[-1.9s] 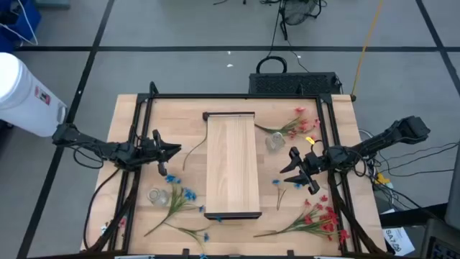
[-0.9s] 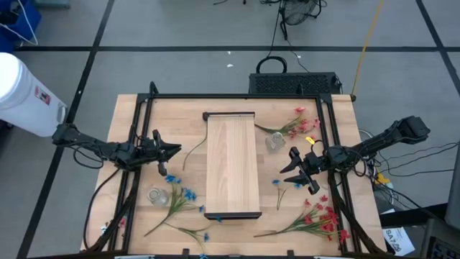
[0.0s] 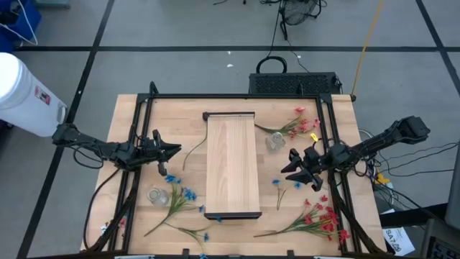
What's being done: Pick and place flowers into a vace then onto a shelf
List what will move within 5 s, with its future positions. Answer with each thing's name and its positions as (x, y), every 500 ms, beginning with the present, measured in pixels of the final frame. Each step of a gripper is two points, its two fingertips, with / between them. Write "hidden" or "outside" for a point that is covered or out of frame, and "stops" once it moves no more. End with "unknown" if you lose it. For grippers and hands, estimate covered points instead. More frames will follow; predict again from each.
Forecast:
red flower bunch: (313, 224) (313, 224) (313, 224) (313, 224) (313, 224) (313, 223) (313, 222) (313, 222) (316, 218) (320, 207) (323, 194)
robot's right gripper: (286, 177)/(282, 171) (285, 186)/(281, 179) (285, 211)/(280, 202) (281, 232)/(278, 224) (288, 238)/(285, 227) (292, 235)/(289, 224) (291, 233)/(289, 225) (290, 228)/(290, 228) (295, 221)/(295, 221) (298, 204)/(298, 204) (307, 184)/(307, 184)

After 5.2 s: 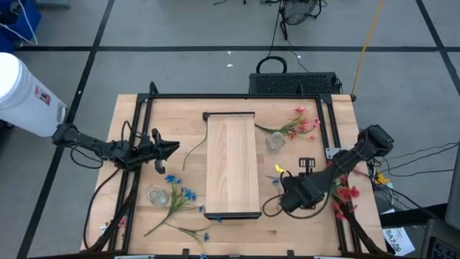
red flower bunch: (324, 189) (320, 169) (316, 149) (314, 135) (311, 122) (309, 109) (308, 105) (316, 103) stops
robot's left gripper: (180, 142)/(180, 144) (180, 142)/(180, 144) (180, 142)/(180, 144) (180, 142)/(180, 145) (180, 142)/(180, 145) (180, 142)/(180, 145) (180, 142)/(180, 145) (169, 124)/(170, 125) (159, 117)/(161, 117) stops
robot's right gripper: (305, 180)/(305, 180) (297, 165)/(297, 165) (291, 151)/(291, 151) (286, 136)/(286, 136) (284, 124)/(284, 124) (284, 121)/(284, 121) (285, 118)/(285, 118) (291, 119)/(291, 119) (292, 122)/(292, 122) (294, 118)/(294, 118) (295, 118)/(295, 118)

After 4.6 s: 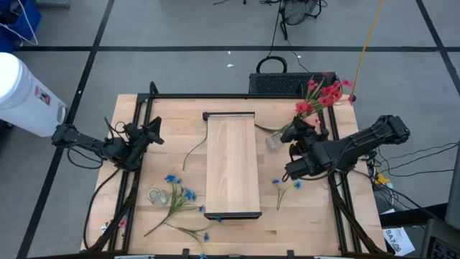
red flower bunch: (318, 100) (316, 102) (310, 106) (303, 110) (297, 111) (290, 114) (296, 113) (294, 111) (290, 108) stops
robot's right gripper: (294, 117)/(294, 117) (296, 119)/(295, 119) (293, 123)/(293, 123) (286, 127)/(285, 127) (281, 129)/(280, 129) (280, 131)/(275, 132) (280, 133)/(273, 134) (277, 137)/(269, 138) (275, 140)/(268, 140) (279, 134)/(275, 132) (297, 121)/(297, 116)

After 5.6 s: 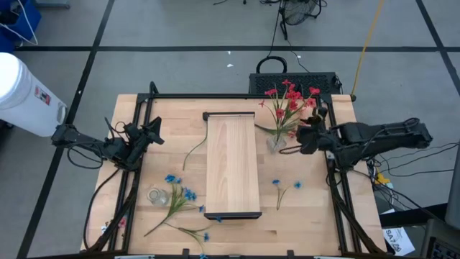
robot's right gripper: (298, 124)/(300, 119) (295, 128)/(296, 123) (295, 119)/(299, 113) (297, 103)/(302, 98) (291, 97)/(295, 94) (281, 112)/(284, 107) (281, 125)/(282, 119) (283, 133)/(284, 126) (284, 134)/(285, 127) (284, 135)/(284, 131) (283, 130)/(283, 130)

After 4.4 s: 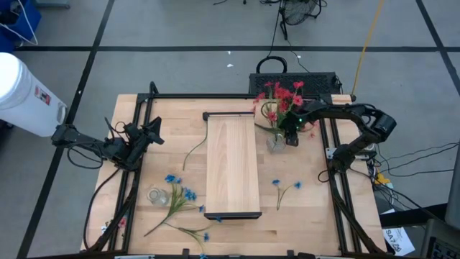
red flower bunch: (280, 105) (278, 106) (279, 108) (284, 109) (290, 113) (292, 114) (293, 116) (296, 121) (297, 124) (298, 125) (297, 121)
pink flower bunch: (293, 127) (292, 127) (293, 121) (298, 104) (303, 86) (306, 79) (310, 73) (313, 73) (311, 77) (310, 78) (312, 75)
robot's right gripper: (284, 135)/(284, 129) (283, 131)/(284, 131) (286, 122)/(286, 122) (291, 104)/(291, 104) (299, 86)/(299, 86) (299, 80)/(299, 80) (301, 74)/(301, 74) (301, 75)/(301, 75) (297, 80)/(297, 80) (294, 83)/(294, 83) (301, 72)/(301, 72)

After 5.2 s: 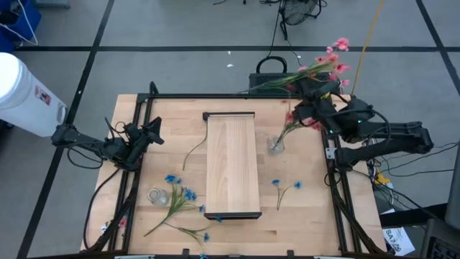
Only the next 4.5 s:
pink flower bunch: (313, 73) (297, 84) (280, 95) (273, 110) (268, 127) (277, 124) (285, 122) (288, 121) (291, 123) (294, 124)
robot's right gripper: (296, 74)/(296, 74) (282, 86)/(282, 86) (271, 98)/(271, 98) (262, 115)/(262, 115) (267, 122)/(267, 122) (278, 118)/(278, 118) (285, 114)/(285, 114) (292, 111)/(292, 111) (295, 111)/(295, 111) (298, 111)/(298, 111)

